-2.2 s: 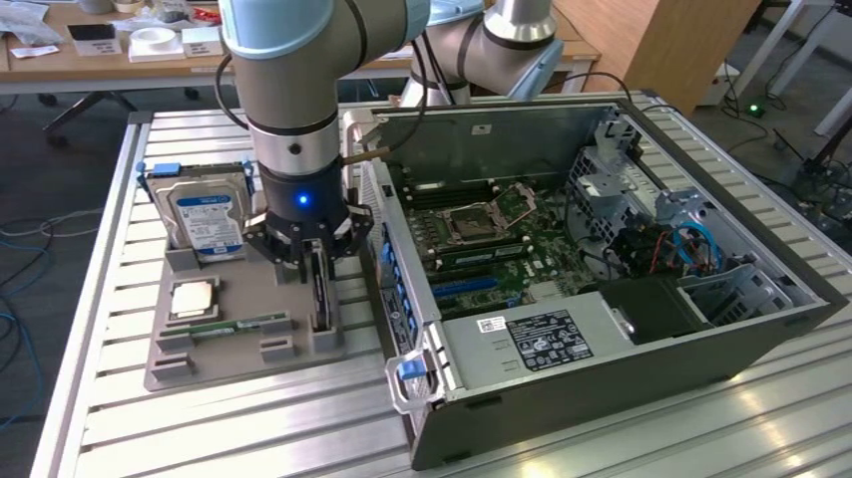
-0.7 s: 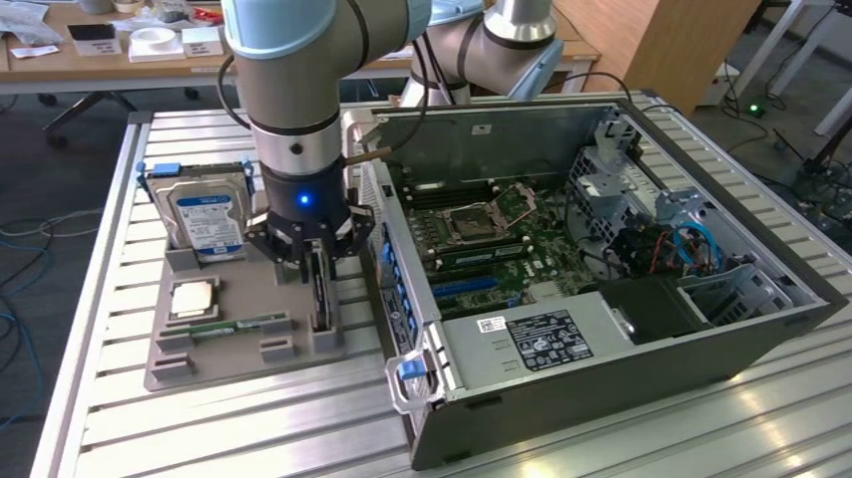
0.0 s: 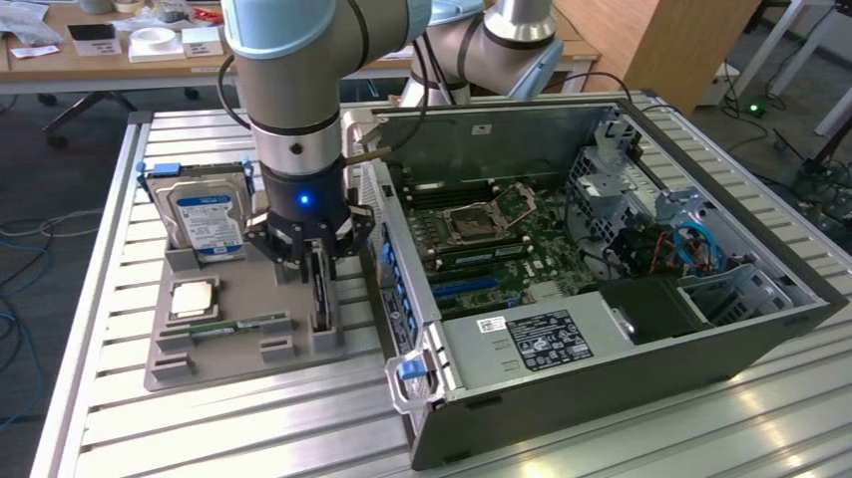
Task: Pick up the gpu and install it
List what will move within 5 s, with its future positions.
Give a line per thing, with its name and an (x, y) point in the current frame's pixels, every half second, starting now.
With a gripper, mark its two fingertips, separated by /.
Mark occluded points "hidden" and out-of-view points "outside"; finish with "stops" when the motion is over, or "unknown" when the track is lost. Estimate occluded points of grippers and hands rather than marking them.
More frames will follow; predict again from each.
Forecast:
graphics card: (319, 280) (321, 280) (322, 280) (322, 280) (322, 280) (322, 280) (322, 277) (321, 275) (321, 272) (320, 268) (320, 261)
gripper: (331, 276)/(306, 279) (326, 277)/(311, 278) (326, 277)/(312, 278) (326, 277)/(312, 278) (326, 277)/(312, 279) (326, 277)/(312, 279) (326, 277)/(312, 279) (326, 275)/(312, 277) (325, 271)/(311, 273) (325, 265)/(310, 267) (324, 260)/(310, 261)

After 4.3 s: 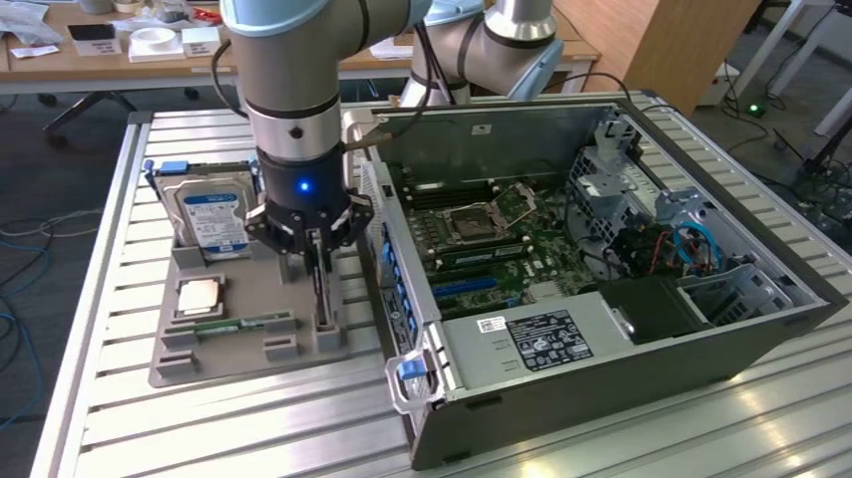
graphics card: (321, 271) (320, 264) (319, 257) (318, 250) (317, 243) (316, 235) (315, 227) (314, 219) stops
gripper: (325, 268)/(311, 270) (324, 262)/(310, 264) (324, 255)/(309, 257) (323, 248)/(308, 249) (323, 241)/(307, 242) (322, 233)/(306, 234) (321, 224)/(305, 226) (321, 218)/(304, 220) stops

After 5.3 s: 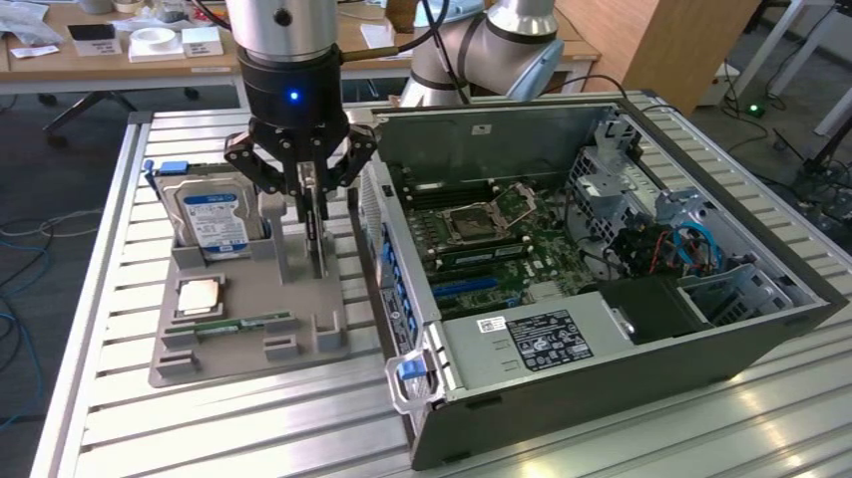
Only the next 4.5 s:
graphics card: (314, 216) (314, 211) (313, 201) (311, 189) (310, 179) (309, 170) (308, 162) (307, 158) stops
gripper: (321, 216)/(304, 218) (320, 212)/(304, 214) (319, 202)/(302, 203) (318, 189)/(301, 190) (317, 176)/(299, 178) (316, 165)/(298, 167) (315, 159)/(297, 160) stops

